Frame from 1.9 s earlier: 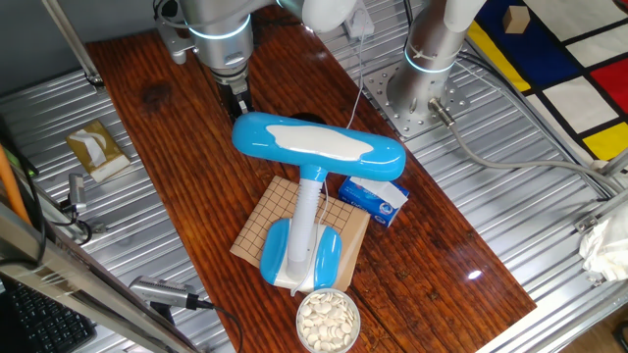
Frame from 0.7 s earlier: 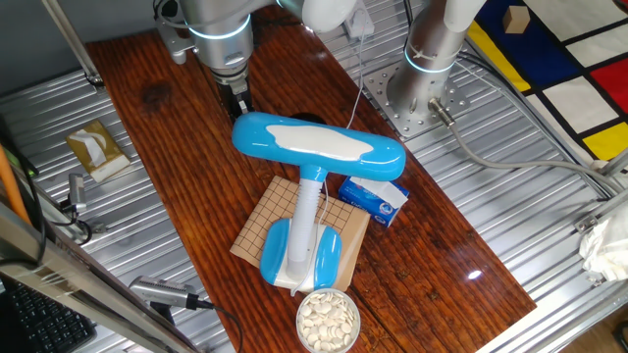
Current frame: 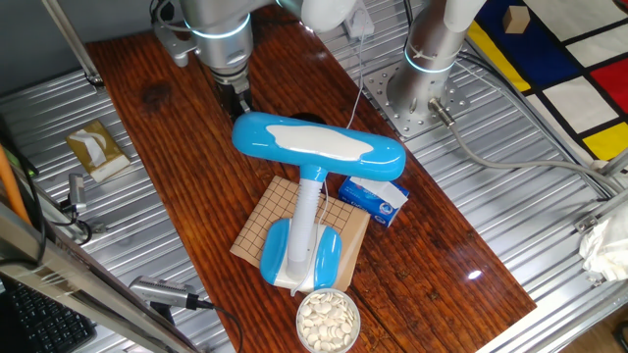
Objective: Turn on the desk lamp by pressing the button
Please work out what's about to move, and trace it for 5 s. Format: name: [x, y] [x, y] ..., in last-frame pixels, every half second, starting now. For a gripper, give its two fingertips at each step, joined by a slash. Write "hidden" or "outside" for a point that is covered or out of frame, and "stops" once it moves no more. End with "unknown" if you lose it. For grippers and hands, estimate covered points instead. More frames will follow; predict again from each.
black two-finger robot gripper: [245, 135]/[250, 131] [245, 135]/[250, 131] [244, 134]/[250, 131] [245, 135]/[251, 132] [247, 141]/[253, 138] [247, 146]/[252, 142] [245, 150]/[250, 146] [245, 156]/[249, 152] [245, 161]/[249, 157] [245, 163]/[249, 159] [244, 166]/[248, 162]

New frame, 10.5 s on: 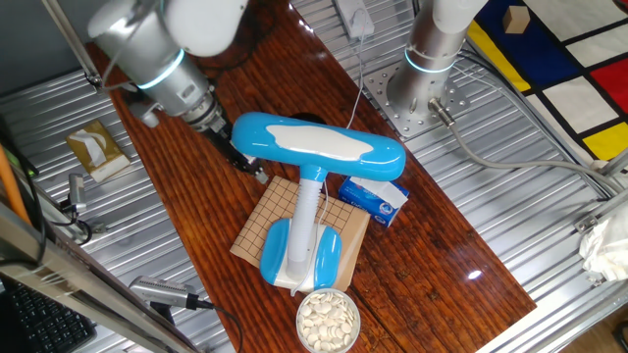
black two-finger robot gripper: [263, 182]/[267, 178] [271, 192]/[275, 188] [275, 199]/[278, 195] [279, 204]/[283, 200] [283, 206]/[287, 202] [286, 208]/[290, 205] [289, 211]/[293, 207] [290, 213]/[294, 209] stops

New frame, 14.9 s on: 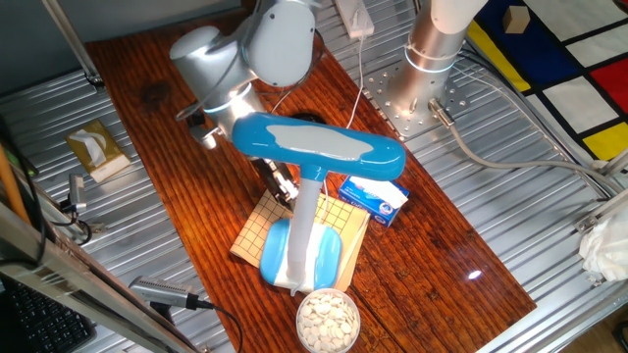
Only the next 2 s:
black two-finger robot gripper: [298, 218]/[302, 214] [294, 213]/[298, 209] [288, 208]/[292, 204] stops

